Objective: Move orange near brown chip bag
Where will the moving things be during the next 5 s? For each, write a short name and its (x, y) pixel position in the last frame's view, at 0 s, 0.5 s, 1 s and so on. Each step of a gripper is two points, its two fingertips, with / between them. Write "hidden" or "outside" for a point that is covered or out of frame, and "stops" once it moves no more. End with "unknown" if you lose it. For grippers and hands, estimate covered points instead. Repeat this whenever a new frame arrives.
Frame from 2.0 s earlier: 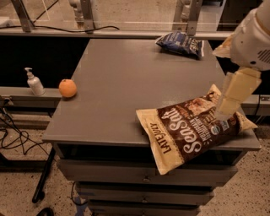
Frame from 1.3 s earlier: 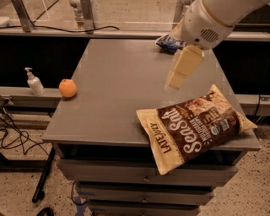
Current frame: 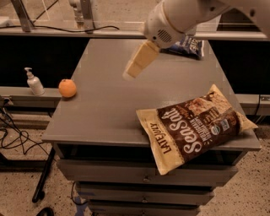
orange: (67, 88) (67, 88) (67, 88) (67, 88) (67, 88) (67, 88) (67, 88) (67, 88) (67, 88) (71, 86) (87, 82)
robot gripper: (127, 78)/(139, 29) (109, 82)/(119, 39) (100, 85)/(111, 44) (92, 87)/(104, 48) (79, 89)/(93, 50) (67, 92)/(82, 54) (60, 98)/(76, 61) (57, 103)/(72, 72) (62, 100)/(67, 83) (66, 96)/(72, 81) (83, 92)/(88, 77)

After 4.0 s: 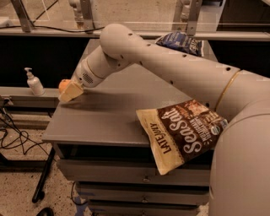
orange: (67, 88) (71, 86) (87, 82) (109, 78) (131, 74) (132, 86) (123, 99) (117, 108) (119, 114) (126, 117) (131, 114)
robot gripper: (62, 100)/(67, 83) (66, 96)/(72, 81) (83, 92)/(88, 77) (105, 89)/(109, 73) (128, 85)/(131, 70) (129, 98)/(133, 81) (120, 111)/(124, 94) (115, 120)/(119, 103) (118, 127)/(121, 109) (124, 130)/(127, 111) (130, 127)/(132, 109)

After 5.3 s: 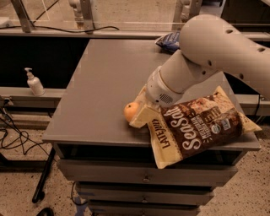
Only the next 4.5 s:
orange: (134, 112) (135, 113) (137, 112) (137, 113) (130, 115) (128, 115) (135, 111) (136, 103) (137, 96) (167, 88)
robot gripper: (133, 125)/(135, 107) (134, 125)/(136, 107) (136, 124)/(138, 107) (140, 126)/(141, 103) (143, 132)/(142, 92) (146, 135)/(143, 85) (146, 133)/(144, 83) (161, 122)/(166, 68) (181, 105)/(204, 44) (215, 84)/(247, 22)

